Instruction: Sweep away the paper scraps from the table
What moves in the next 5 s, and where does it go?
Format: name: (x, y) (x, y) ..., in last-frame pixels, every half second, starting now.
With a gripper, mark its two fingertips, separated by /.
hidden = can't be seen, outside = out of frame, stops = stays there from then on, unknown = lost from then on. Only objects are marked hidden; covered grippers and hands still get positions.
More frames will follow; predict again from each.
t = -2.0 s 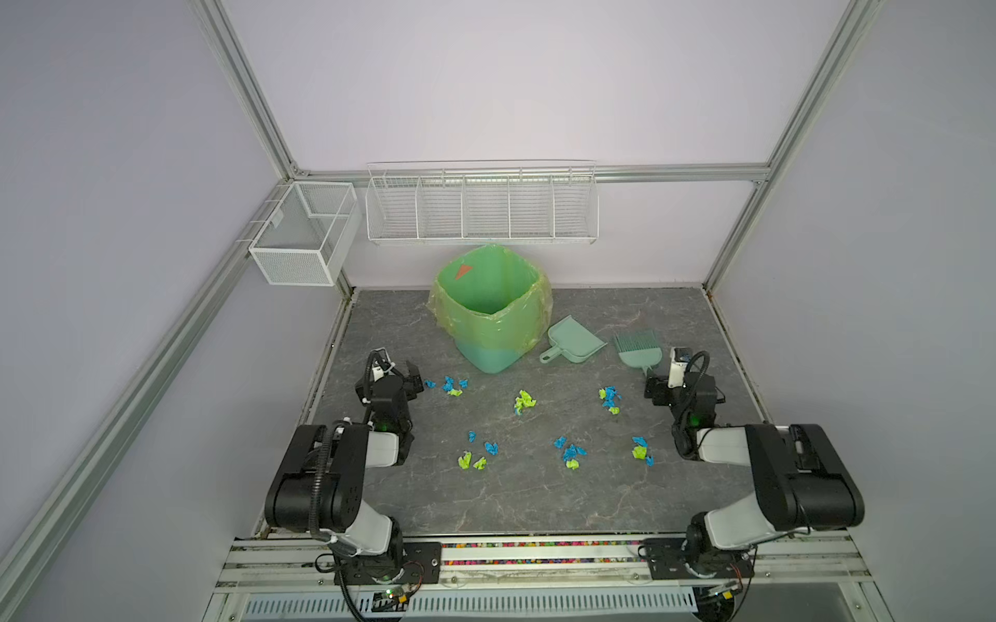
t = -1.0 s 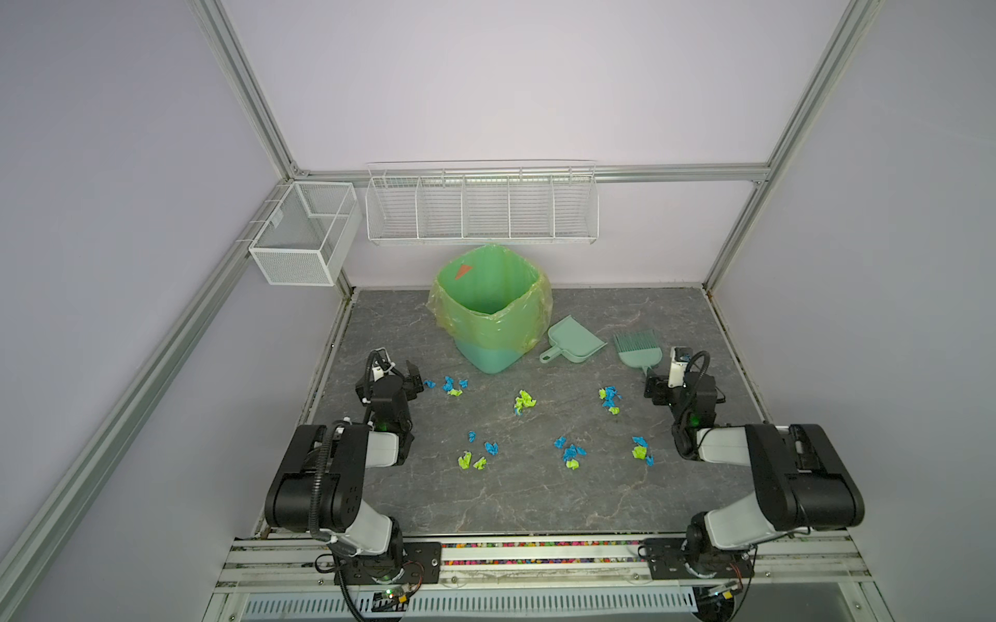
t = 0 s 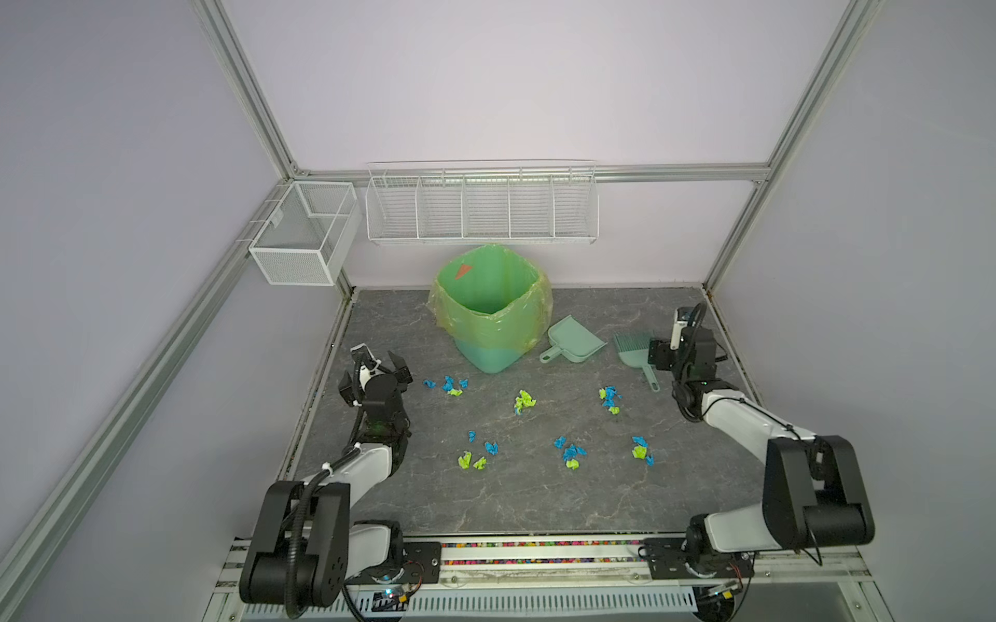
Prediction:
green hand brush: (640, 355) (640, 355) (640, 355) (640, 355) (640, 355) (640, 355) (640, 354) (642, 352) (643, 348) (644, 341) (639, 332)
robot's left gripper: (350, 372)/(389, 355) (355, 377)/(391, 353) (378, 390)/(414, 371) (415, 401)/(455, 394) (465, 390)/(506, 398) (490, 383)/(528, 396) (501, 377)/(538, 389) (502, 376)/(540, 388) (512, 362)/(550, 372) (530, 353)/(569, 362) (561, 355)/(596, 360)
robot's right gripper: (657, 337)/(692, 339) (646, 345)/(679, 345) (639, 360)/(671, 360) (639, 368)/(667, 367) (646, 373)/(668, 374) (646, 375)/(661, 376) (646, 372)/(656, 373) (646, 371)/(653, 371) (649, 367)/(655, 368) (648, 366)/(655, 367) (642, 362)/(648, 363)

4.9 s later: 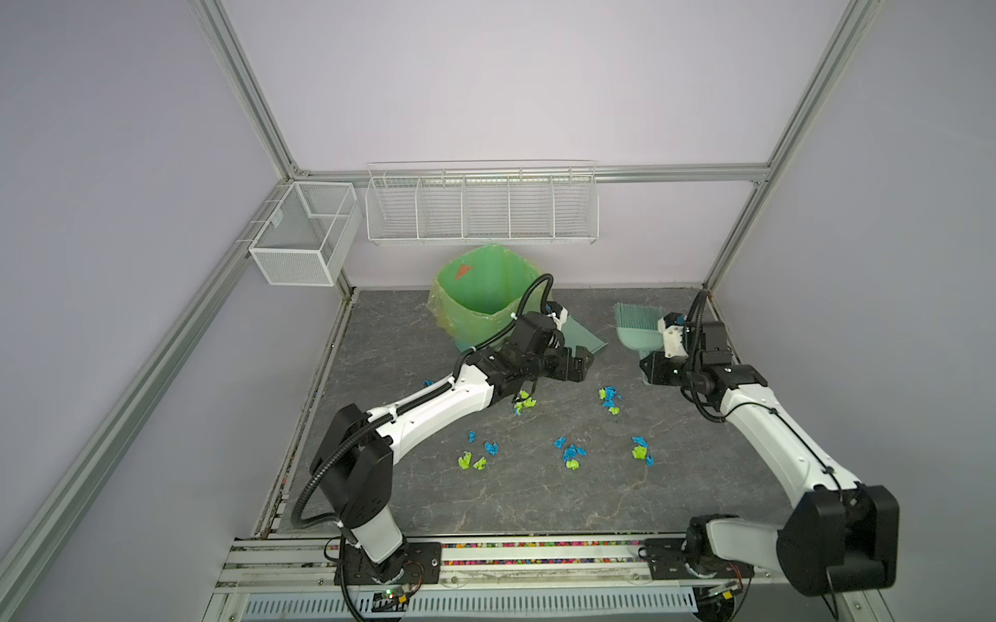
green hand brush: (640, 331) (638, 333) (633, 336) (626, 339) (626, 337) (616, 329) (606, 318) (596, 301) (592, 285) (597, 278) (601, 274)
robot's left gripper: (555, 353)/(591, 359) (582, 347)/(610, 349) (599, 346)/(619, 346) (610, 345)/(622, 343) (617, 345)/(619, 344) (610, 340)/(612, 340) (599, 324)/(601, 324) (588, 307)/(590, 307) (586, 293)/(587, 292) (592, 287)/(593, 286) (595, 285)/(596, 284)
robot's right gripper: (643, 361)/(650, 362) (641, 366)/(648, 366) (636, 371)/(643, 371) (629, 375)/(635, 374) (625, 374)/(632, 373) (616, 364)/(636, 365) (622, 363)/(641, 369) (626, 346)/(637, 357) (626, 330)/(628, 344) (626, 321)/(625, 329) (622, 315)/(620, 319)

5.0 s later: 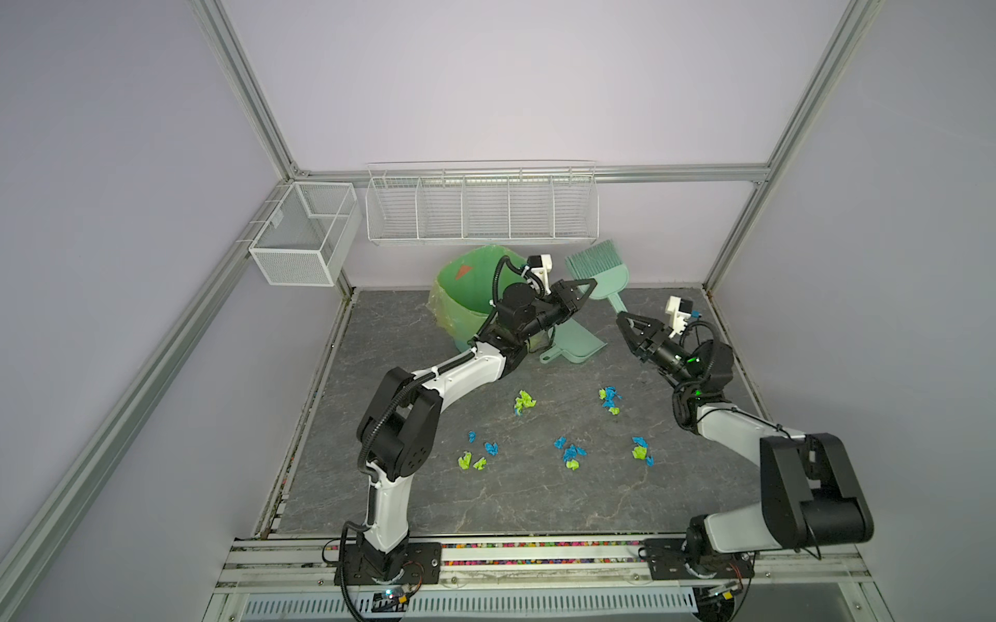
green hand brush: (601, 274) (601, 274) (601, 274) (604, 274) (626, 280) (646, 302) (648, 322) (649, 339) (650, 349) stops
robot's left gripper: (595, 285)/(596, 284) (595, 285)/(596, 284) (595, 285)/(596, 285) (583, 301)/(596, 291) (563, 322)/(593, 317) (561, 350)/(598, 355) (559, 366)/(598, 379) (557, 367)/(595, 384) (543, 352)/(578, 366) (554, 347)/(580, 362) (550, 351)/(566, 360)
robot's right gripper: (622, 315)/(620, 319) (624, 310)/(622, 312) (624, 311)/(622, 312) (627, 311)/(626, 312) (646, 313)/(646, 314) (664, 329)/(665, 331) (665, 351)/(666, 352) (671, 363)/(672, 364) (670, 374)/(671, 375) stops

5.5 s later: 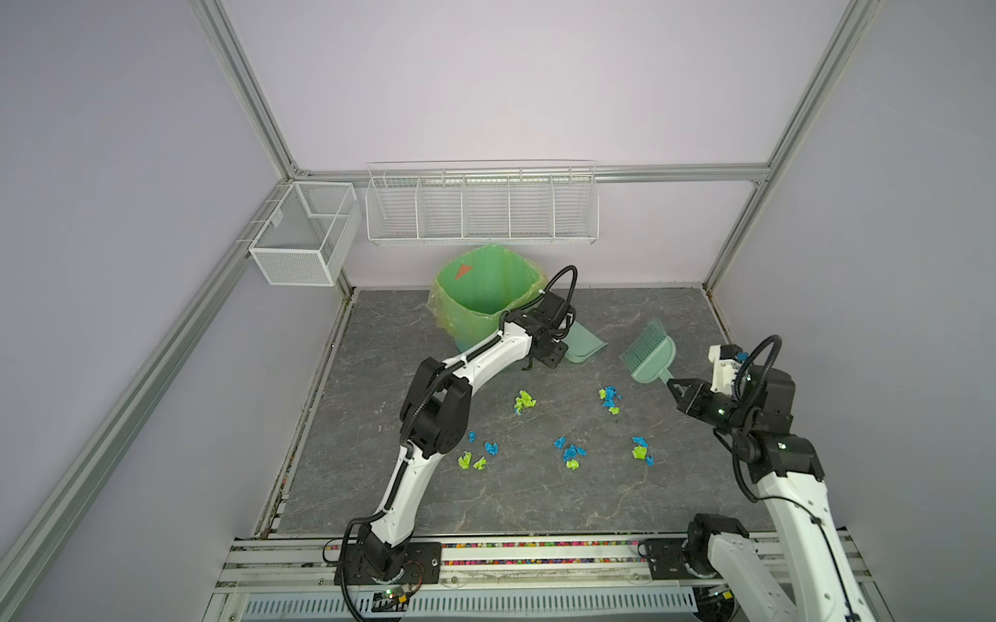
robot's left gripper: (547, 350)/(559, 358) (548, 355)/(557, 361) (548, 359)/(556, 364) (549, 361)/(554, 365) (552, 364)/(553, 364) (554, 365)/(554, 365) (554, 368)/(555, 368) (549, 371)/(553, 373) (549, 372)/(549, 373) (549, 373)/(550, 373) (556, 364)/(557, 365)

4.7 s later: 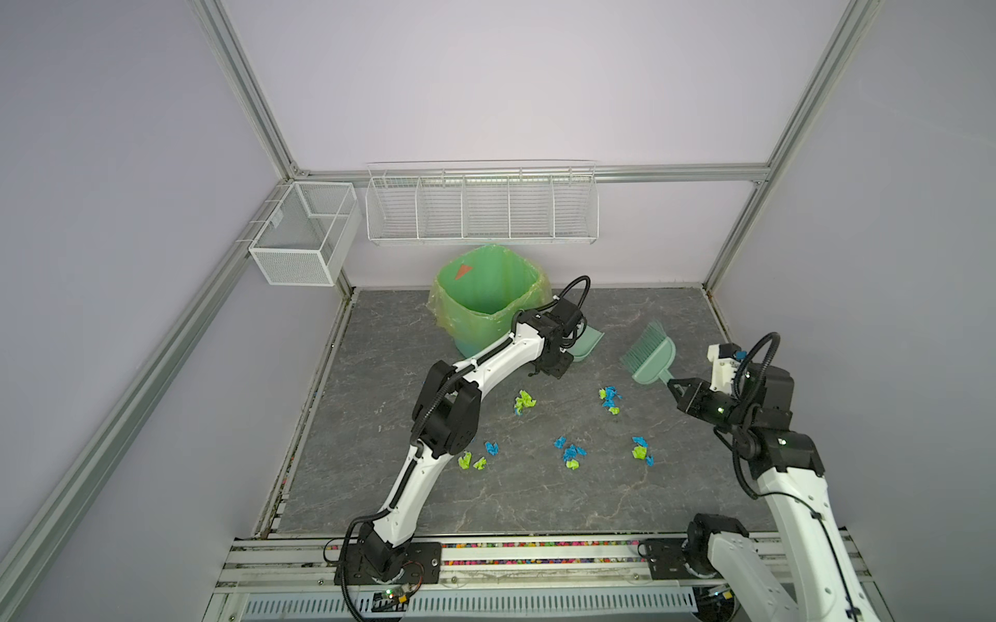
green hand brush: (652, 356) (662, 359) (671, 363) (671, 375) (664, 378) (655, 377) (650, 376) (641, 378) (631, 380) (613, 389) (617, 377)
green dustpan: (573, 341) (574, 353) (575, 367) (572, 388) (574, 401) (578, 411) (582, 423) stops
robot's left gripper: (554, 369)/(554, 369) (555, 370)/(555, 371) (543, 394)/(543, 395) (536, 412)/(536, 412) (542, 427)/(543, 427) (544, 434)/(545, 434) (545, 443)/(546, 444) (552, 439)/(553, 440) stops
robot's right gripper: (671, 382)/(673, 383) (679, 378)/(682, 379) (689, 383)/(692, 384) (687, 385)/(690, 386) (668, 381)/(671, 382) (664, 378)/(667, 378) (659, 376)/(662, 376) (648, 373)/(651, 372) (640, 376)/(643, 376) (618, 385)/(620, 384) (624, 381)/(627, 380)

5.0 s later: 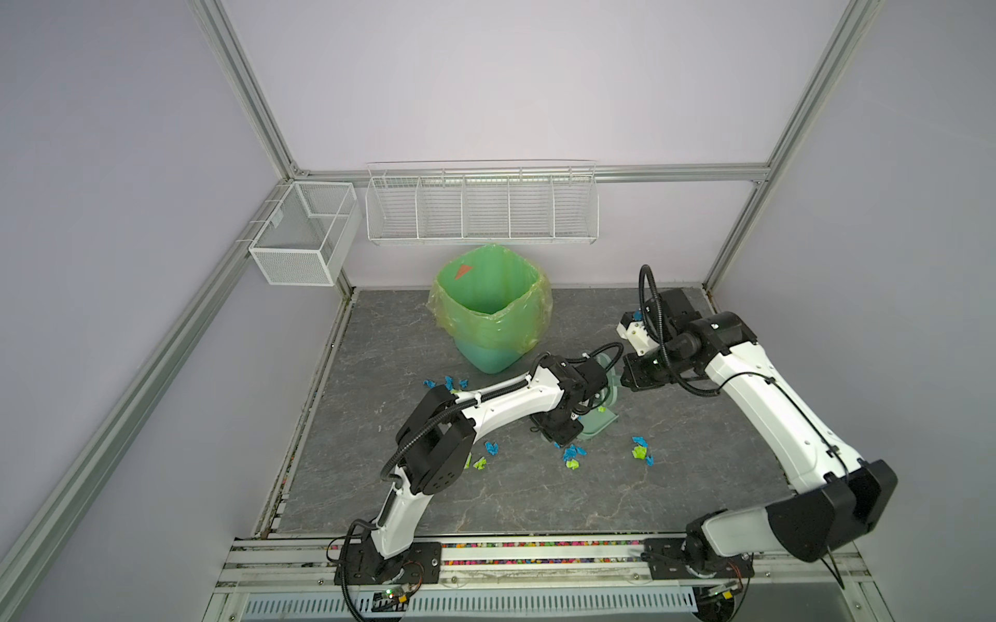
green hand brush: (616, 378) (626, 359) (607, 348) (609, 356) (610, 364) (612, 372) (610, 380) (631, 369) (659, 355) (673, 359) (674, 366)
green dustpan: (588, 420) (588, 420) (584, 415) (584, 414) (584, 412) (584, 411) (584, 411) (586, 403) (590, 390) (604, 358) (604, 323)
green paper scrap: (601, 411) (601, 411) (598, 406) (598, 404) (598, 403) (598, 401) (600, 407) (602, 400) (605, 387) (620, 358) (605, 331)
blue paper scraps: hidden hidden hidden hidden hidden (593, 392) (587, 409) (590, 403) (594, 390) (609, 361) (596, 336)
robot's left gripper: (554, 439)/(554, 439) (554, 438)/(554, 439) (551, 435)/(552, 435) (551, 432)/(551, 432) (552, 431)/(553, 431) (552, 431)/(553, 432) (553, 430)/(554, 431) (553, 428)/(553, 428) (556, 413)/(557, 414) (570, 389)/(570, 390) (573, 362)/(574, 362)
robot's right gripper: (623, 381)/(626, 380) (636, 361)/(639, 361) (617, 348)/(620, 348) (606, 372)/(608, 372) (633, 360)/(635, 359) (620, 369)/(622, 369) (619, 381)/(621, 380) (640, 375)/(643, 375) (672, 368)/(675, 368) (682, 373)/(686, 374) (682, 379)/(685, 380)

